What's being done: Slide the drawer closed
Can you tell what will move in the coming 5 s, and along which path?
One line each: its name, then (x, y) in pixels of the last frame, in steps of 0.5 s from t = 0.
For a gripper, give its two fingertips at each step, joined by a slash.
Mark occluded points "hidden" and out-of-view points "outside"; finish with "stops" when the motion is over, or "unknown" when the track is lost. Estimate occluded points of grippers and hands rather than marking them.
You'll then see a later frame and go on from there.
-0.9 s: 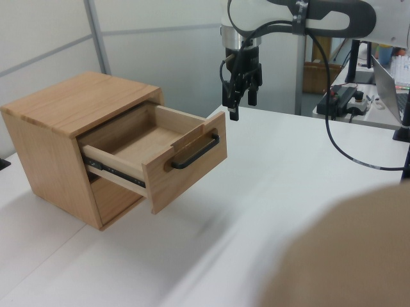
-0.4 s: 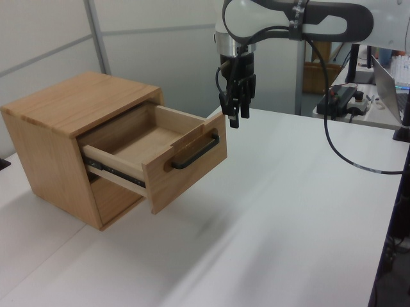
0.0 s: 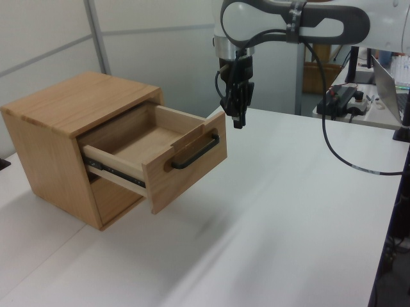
wooden drawer with black handle: (158, 150) (158, 150) (151, 147) (134, 141) (118, 136) (106, 132) (101, 130) stops
gripper: (241, 125)/(238, 128) (228, 143)/(228, 143) (211, 154)/(211, 154) (190, 151)/(189, 151) (171, 139)/(170, 139) (157, 131)/(157, 132) (150, 129)/(150, 129) (184, 142)/(183, 142) (222, 127)/(221, 127) (251, 112)/(245, 116) (261, 103)/(246, 114)

